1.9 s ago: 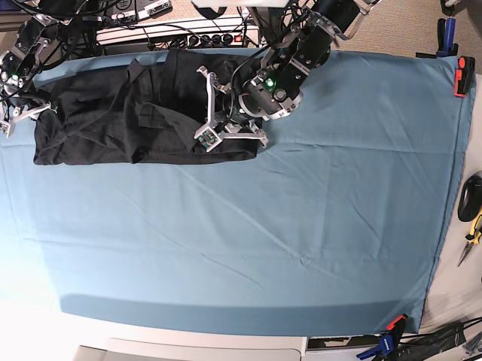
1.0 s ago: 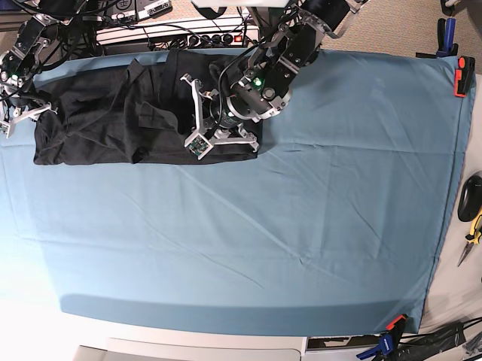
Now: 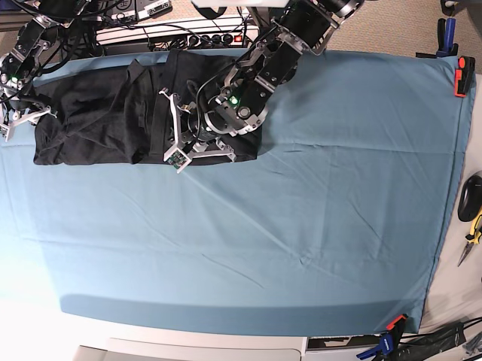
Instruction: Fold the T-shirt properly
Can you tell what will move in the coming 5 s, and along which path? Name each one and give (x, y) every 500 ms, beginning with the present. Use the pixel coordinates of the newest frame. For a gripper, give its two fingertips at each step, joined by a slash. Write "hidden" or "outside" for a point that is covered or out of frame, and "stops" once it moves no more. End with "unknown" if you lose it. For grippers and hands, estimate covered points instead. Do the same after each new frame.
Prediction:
robot's left gripper: (177, 143)/(176, 142) (183, 139)/(177, 132) (185, 139)/(177, 130) (186, 135)/(177, 126) (179, 129)/(171, 119) (179, 128)/(171, 119) (178, 127)/(170, 117) (178, 127)/(170, 117) (178, 127)/(170, 117) (175, 132)/(167, 122) (201, 150)/(192, 140)
robot's right gripper: (42, 116)/(29, 110) (31, 138)/(10, 128) outside (19, 199)/(13, 184) (19, 162)/(18, 149) (40, 131)/(34, 118) (46, 123)/(40, 111) (48, 126)/(41, 114) (68, 136)/(64, 125) (70, 125)/(69, 123) (70, 125)/(69, 124)

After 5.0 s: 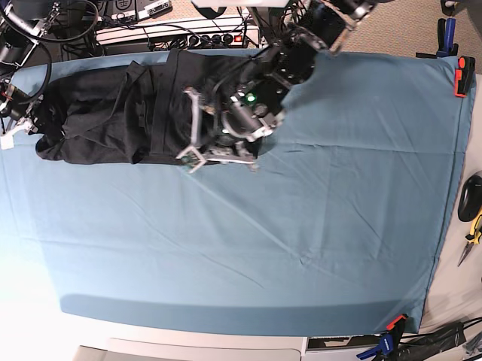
black T-shirt with colorful line print: (157, 112) (160, 112) (171, 111) (182, 110) (192, 110) (200, 110) (202, 110) (209, 111) stops
robot's left gripper: (206, 151)/(198, 141) (268, 175)/(258, 167) (314, 179)/(303, 174) stops
robot's right gripper: (70, 126)/(69, 125) (70, 137)/(70, 135) (98, 137)/(97, 137) (146, 123)/(145, 124) (173, 127)/(171, 128) (208, 126)/(206, 126) (211, 127)/(209, 128) (231, 124)/(229, 126) (241, 119)/(234, 124) (250, 108)/(236, 119) (262, 119)/(253, 135)

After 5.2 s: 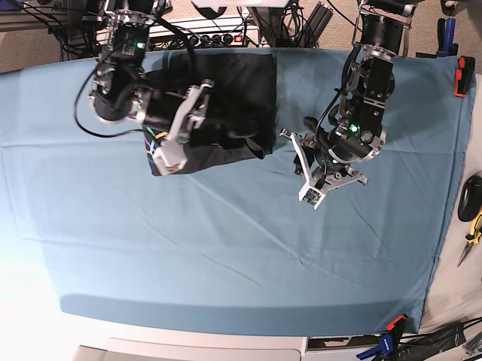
robot's left gripper: (313, 180)/(301, 174) (311, 179)/(300, 173) (309, 178)/(298, 172) (309, 178)/(298, 172) (309, 178)/(298, 172) (309, 177)/(298, 171) (309, 164)/(298, 158) (309, 163)/(298, 157) (318, 163)/(307, 157) (333, 127)/(317, 123) (293, 68)/(278, 60)
robot's right gripper: (253, 121)/(243, 134) (145, 131)/(144, 131) (165, 121)/(165, 121) (227, 83)/(226, 83) (235, 95)/(235, 95) (142, 150)/(120, 157) (142, 174)/(123, 169) (170, 169)/(151, 167) (174, 163)/(165, 164) stops

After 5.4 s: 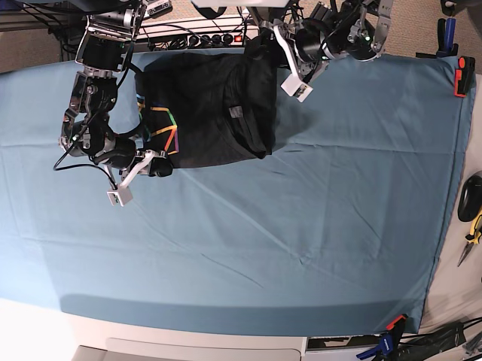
black T-shirt with colorful line print: (208, 108) (208, 109) (207, 110) (208, 111) (211, 114) (217, 116) (227, 120) (240, 129) (243, 135) stops
robot's left gripper: (266, 64)/(250, 55) (263, 71)/(247, 62) (259, 72)/(253, 69) (265, 81)/(263, 80) (273, 95)/(272, 94) (274, 128)/(273, 127) (281, 167)/(279, 166) (282, 195)/(280, 195) (282, 197)/(280, 196) (282, 201)/(280, 200) (270, 199)/(268, 198)
robot's right gripper: (173, 163)/(165, 163) (173, 163)/(165, 163) (171, 163)/(167, 163) (170, 162)/(168, 162) (156, 154)/(154, 154) (164, 119)/(163, 119) (185, 95)/(183, 95) (200, 97)/(199, 97) (199, 107)/(198, 108) (200, 99)/(199, 100) (211, 98)/(210, 98)

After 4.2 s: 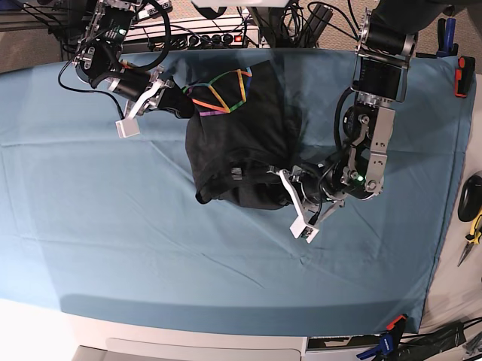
robot's left gripper: (282, 200)/(280, 199) (276, 203)/(274, 202) (274, 199)/(272, 198) (281, 200)/(275, 197) (283, 209)/(277, 206) (292, 206)/(286, 203) (337, 214)/(331, 212) (353, 138)/(346, 134) (345, 38)/(338, 34) (356, 32)/(349, 28) (367, 7)/(361, 5)
robot's right gripper: (199, 107)/(198, 107) (207, 98)/(206, 99) (209, 99)/(208, 99) (206, 102)/(204, 102) (199, 118)/(185, 121) (107, 159)/(91, 160) (34, 135)/(18, 135) (10, 89)/outside (38, 52)/(26, 51) (79, 27)/(66, 27) (108, 10)/(93, 10)

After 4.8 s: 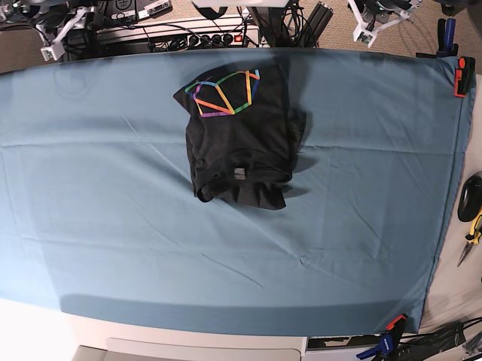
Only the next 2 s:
robot's left gripper: (363, 13)/(356, 10) outside (374, 10)/(368, 9) (335, 14)/(330, 13) (311, 3)/(306, 3)
robot's right gripper: (102, 15)/(86, 17) (119, 10)/(106, 6) (120, 20)/(107, 13) (152, 25)/(138, 19) (187, 12)/(175, 11)

